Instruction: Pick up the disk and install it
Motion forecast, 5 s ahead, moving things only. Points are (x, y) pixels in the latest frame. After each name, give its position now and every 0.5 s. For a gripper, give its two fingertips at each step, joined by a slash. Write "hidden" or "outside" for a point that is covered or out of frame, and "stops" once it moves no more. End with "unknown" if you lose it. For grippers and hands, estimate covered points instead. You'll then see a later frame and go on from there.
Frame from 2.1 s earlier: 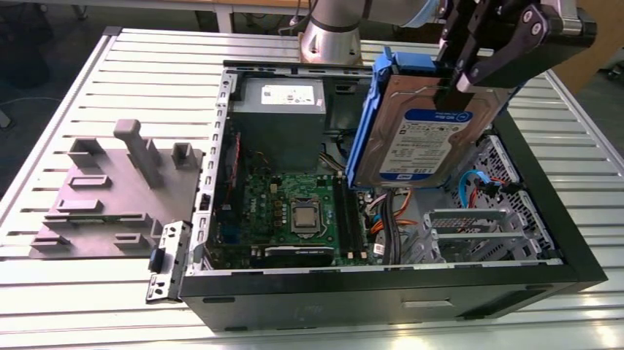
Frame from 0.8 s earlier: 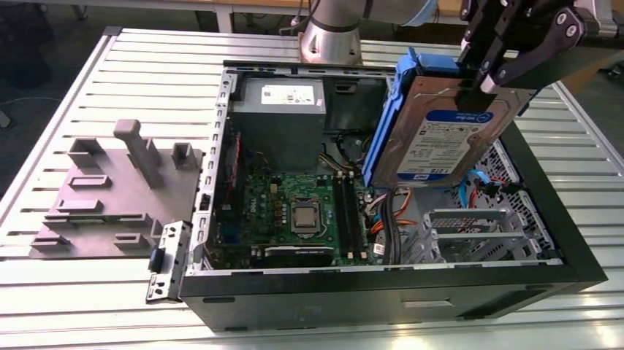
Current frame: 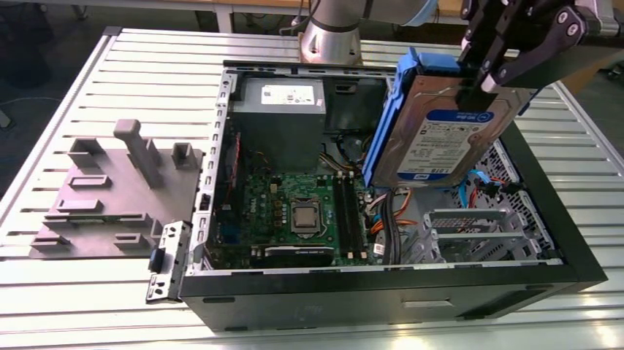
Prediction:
hard disk in blue caddy: (448, 124) (448, 124) (448, 124) (450, 126) (452, 129) (454, 132) (457, 134) (467, 135) (476, 135) (486, 135) (486, 135)
black two-finger gripper: (471, 109)/(462, 91) (471, 108)/(463, 91) (472, 108)/(463, 91) (473, 110)/(465, 92) (476, 113)/(467, 95) (478, 117)/(469, 99) (482, 120)/(473, 101) (492, 120)/(483, 101) (503, 120)/(493, 102) (513, 121)/(503, 102) (513, 121)/(503, 102)

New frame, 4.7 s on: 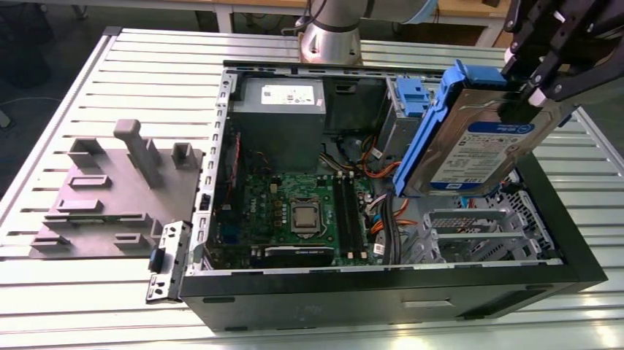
hard disk in blue caddy: (486, 135) (486, 135) (488, 135) (494, 135) (502, 137) (511, 139) (515, 144) (518, 150) (522, 155) (524, 159) (525, 162)
black two-finger gripper: (513, 121)/(503, 102) (513, 121)/(503, 102) (516, 121)/(506, 102) (522, 122)/(512, 103) (531, 123)/(521, 105) (542, 125)/(531, 107) (546, 132)/(535, 113) (551, 138)/(539, 120) (555, 145)/(543, 126) (557, 149)/(545, 130) (558, 152)/(546, 133)

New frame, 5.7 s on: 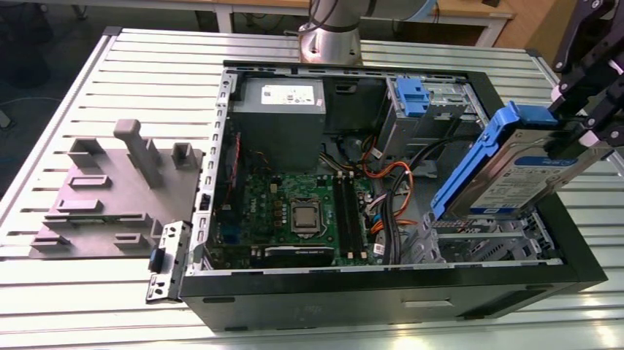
hard disk in blue caddy: (527, 166) (526, 169) (525, 172) (523, 174) (522, 177) (519, 180) (515, 184) (510, 189) (508, 191) stops
black two-finger gripper: (560, 157)/(548, 138) (558, 160)/(546, 141) (556, 163)/(545, 144) (554, 166)/(543, 147) (553, 169)/(542, 150) (549, 173)/(538, 155) (544, 178)/(533, 160) (538, 185)/(528, 167) (536, 188)/(526, 170) (535, 190)/(524, 172) (533, 192)/(522, 174)

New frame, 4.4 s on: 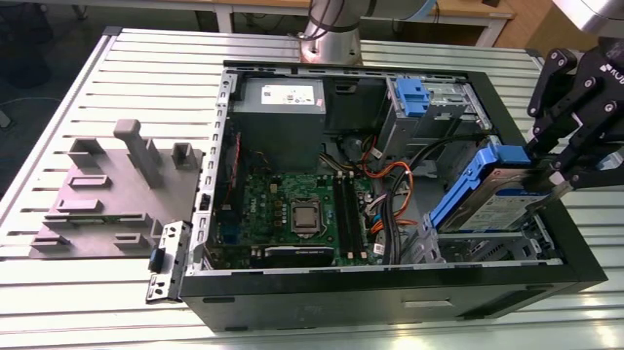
hard disk in blue caddy: (507, 192) (506, 193) (503, 195) (501, 198) (497, 201) (491, 207) (481, 215) (472, 223) (463, 231) (457, 236) (457, 236)
black two-finger gripper: (535, 190)/(525, 171) (533, 192)/(522, 173) (530, 194)/(520, 176) (527, 197)/(517, 180) (523, 201)/(513, 183) (521, 203)/(509, 183) (519, 206)/(506, 180) (518, 208)/(503, 176) (517, 210)/(500, 173) (515, 212)/(498, 172) (513, 213)/(495, 174)

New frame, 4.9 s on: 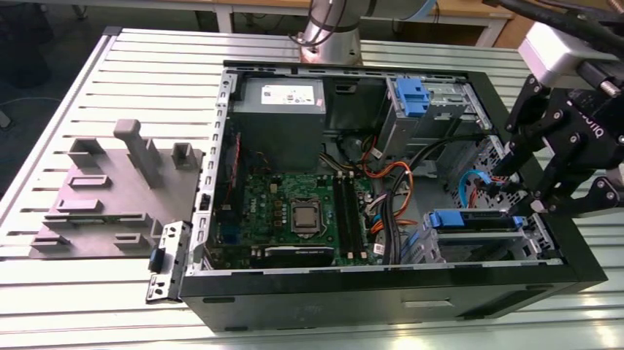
black two-finger gripper: (514, 213)/(496, 173) (508, 216)/(491, 177) (503, 215)/(487, 177) stops

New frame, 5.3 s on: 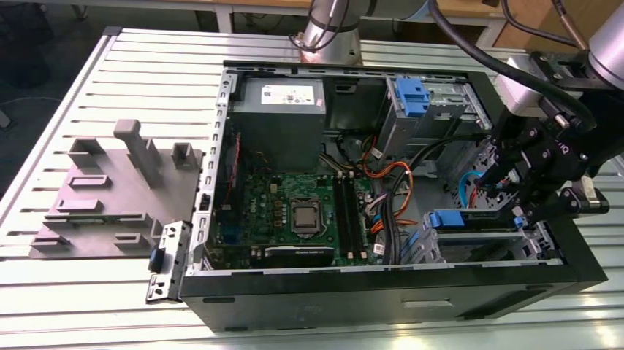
black two-finger gripper: (499, 218)/(484, 180) (499, 217)/(484, 182) (498, 216)/(485, 184) (496, 212)/(486, 187) (494, 209)/(486, 190) (492, 206)/(487, 194) (491, 205)/(487, 196) (488, 206)/(485, 197) (486, 207)/(482, 199) stops

